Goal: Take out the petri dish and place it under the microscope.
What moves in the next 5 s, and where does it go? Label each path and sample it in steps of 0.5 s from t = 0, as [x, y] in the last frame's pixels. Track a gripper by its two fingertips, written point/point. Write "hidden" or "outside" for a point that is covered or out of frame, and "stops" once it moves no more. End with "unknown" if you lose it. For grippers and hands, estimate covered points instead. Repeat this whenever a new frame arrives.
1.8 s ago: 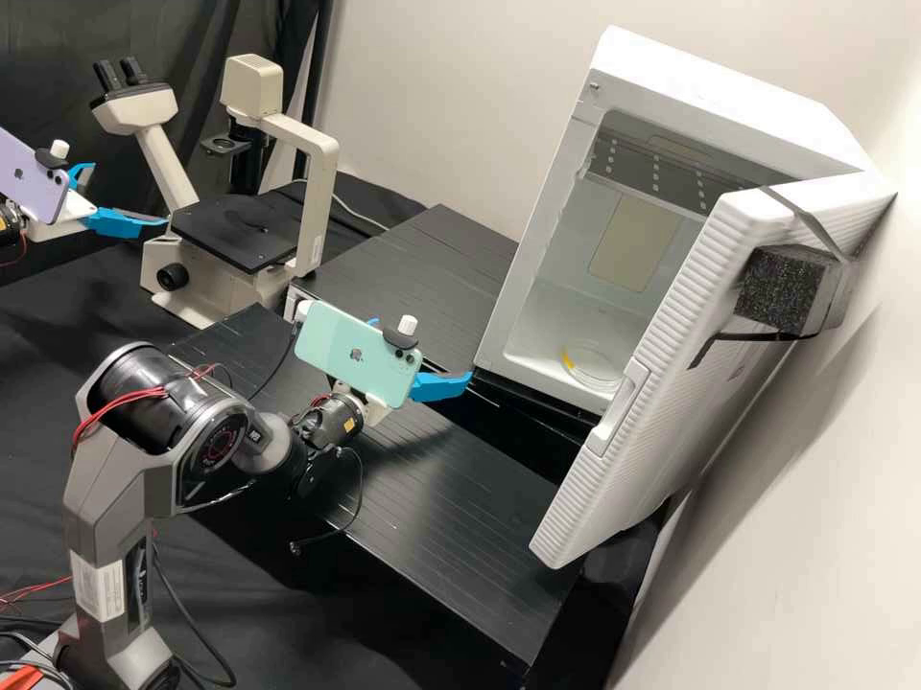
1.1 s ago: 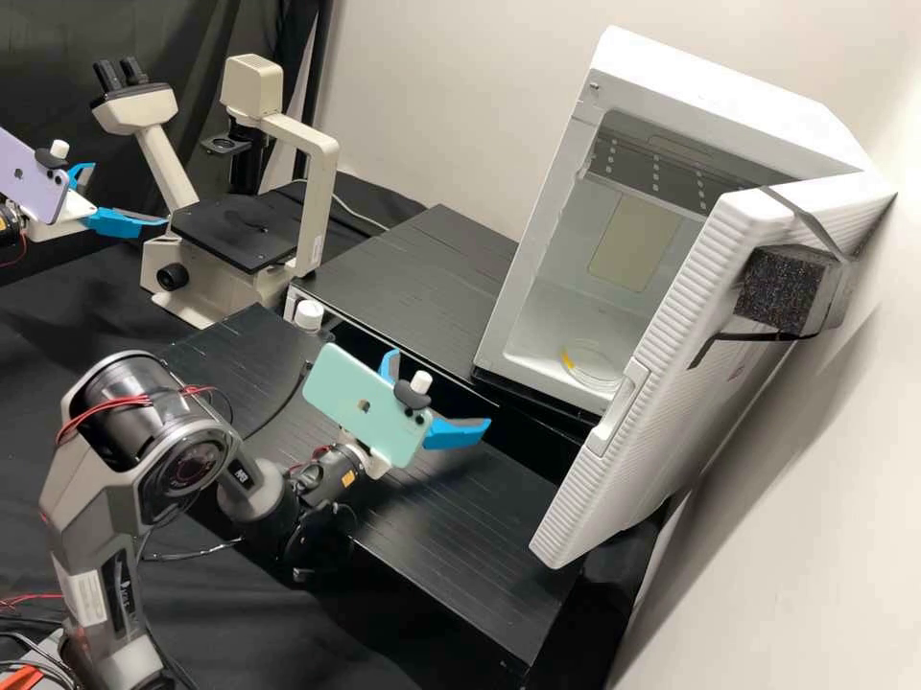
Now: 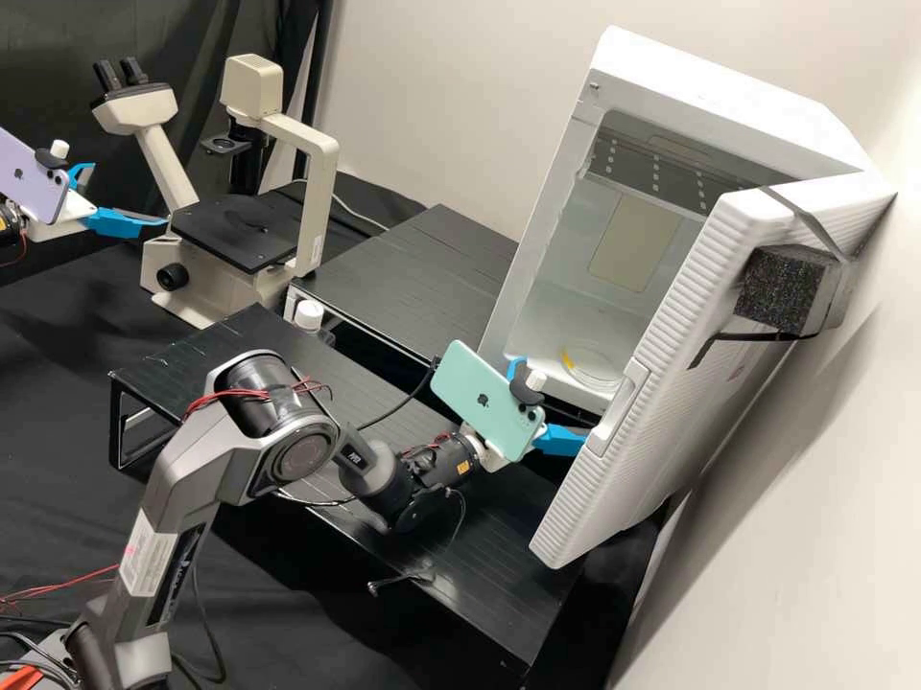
robot's right gripper: [607, 438]/[522, 363] [633, 435]/[549, 356] [639, 412]/[553, 332] [623, 402]/[539, 336] [633, 400]/[550, 333] [638, 399]/[552, 335] [620, 381]/[560, 338] [616, 381]/[556, 340] [616, 383]/[556, 342] [617, 385]/[557, 342] [627, 395]/[566, 350]

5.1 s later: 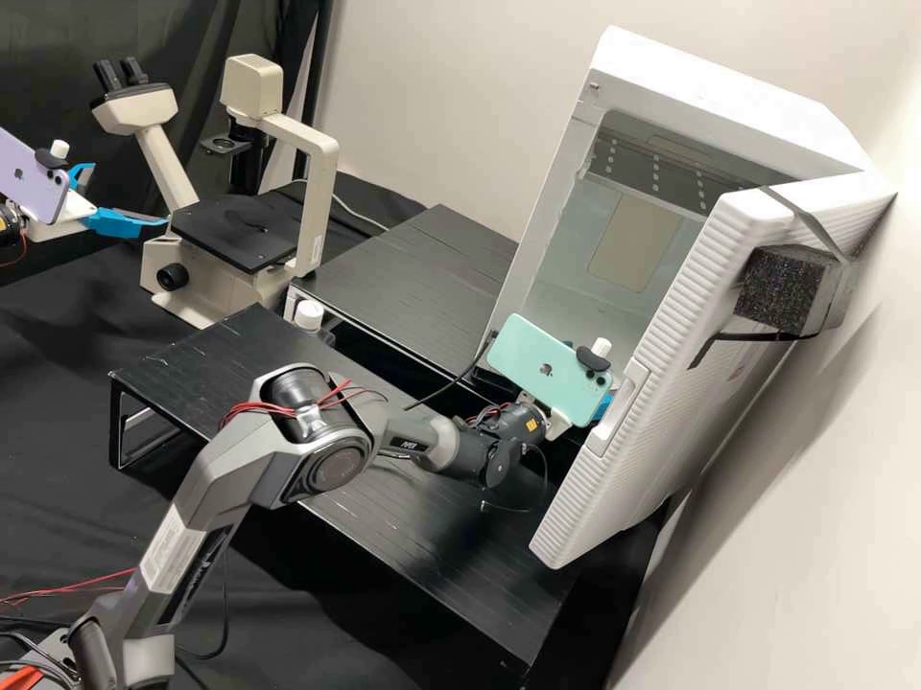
clear petri dish: [602, 369] [587, 375] [573, 380] [456, 343] [308, 254] [260, 218] [235, 206] [222, 190] [232, 203] [239, 209] [243, 213]
robot's right gripper: [632, 400]/[571, 353] [642, 409]/[581, 357] [620, 411]/[557, 357] [523, 393]/[452, 336] [343, 259]/[252, 236] [298, 213]/[213, 196] [273, 212]/[193, 199] [261, 194]/[184, 182] [259, 211]/[186, 201] [279, 218]/[211, 202] [279, 226]/[213, 208]

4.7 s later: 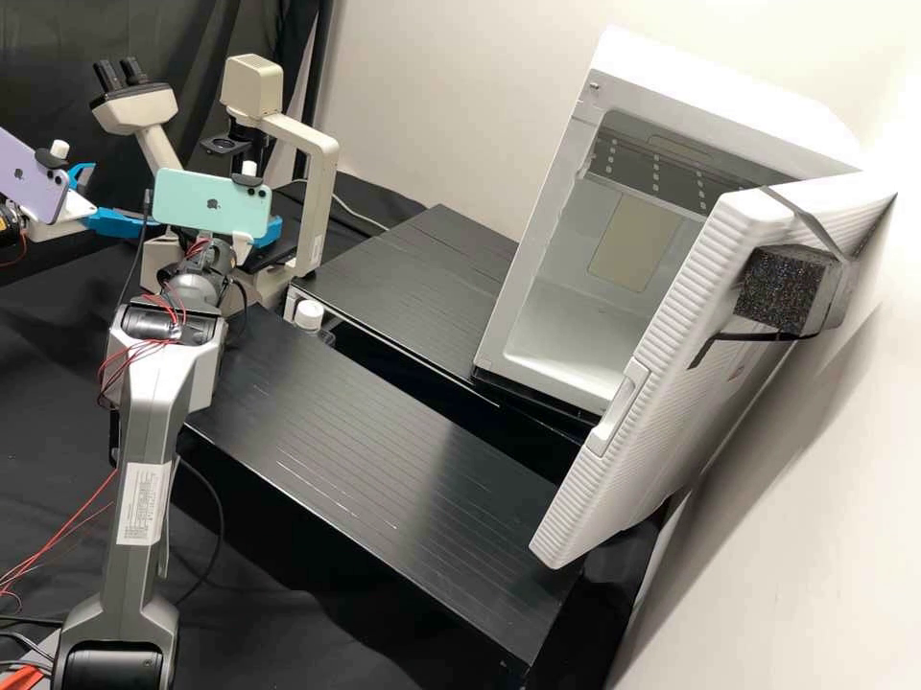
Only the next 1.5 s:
robot's right gripper: [277, 221]/[209, 205] [292, 235]/[197, 209] [294, 235]/[199, 213] [290, 242]/[187, 220]

